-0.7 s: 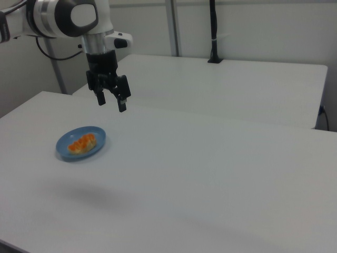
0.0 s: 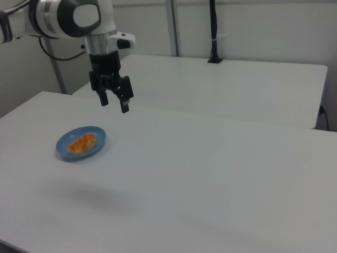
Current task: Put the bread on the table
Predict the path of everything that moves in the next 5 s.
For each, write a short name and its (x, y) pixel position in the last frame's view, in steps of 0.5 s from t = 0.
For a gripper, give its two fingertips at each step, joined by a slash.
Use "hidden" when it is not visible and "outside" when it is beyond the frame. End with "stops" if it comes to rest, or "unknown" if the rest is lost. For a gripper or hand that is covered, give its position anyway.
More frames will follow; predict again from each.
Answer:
orange-topped bread roll: (83, 144) (83, 144) (83, 144) (83, 143) (83, 141) (84, 138) (82, 135) (70, 153) (55, 177) (52, 182) (52, 182)
gripper: (125, 113)/(106, 107) (122, 113)/(104, 107) (98, 116)/(83, 110) (88, 139)/(75, 133) (90, 146)/(78, 140) (87, 140)/(83, 138) (84, 132)/(79, 130) (75, 159)/(66, 157) (56, 179)/(48, 177) (62, 179)/(44, 175) (76, 138)/(57, 133)

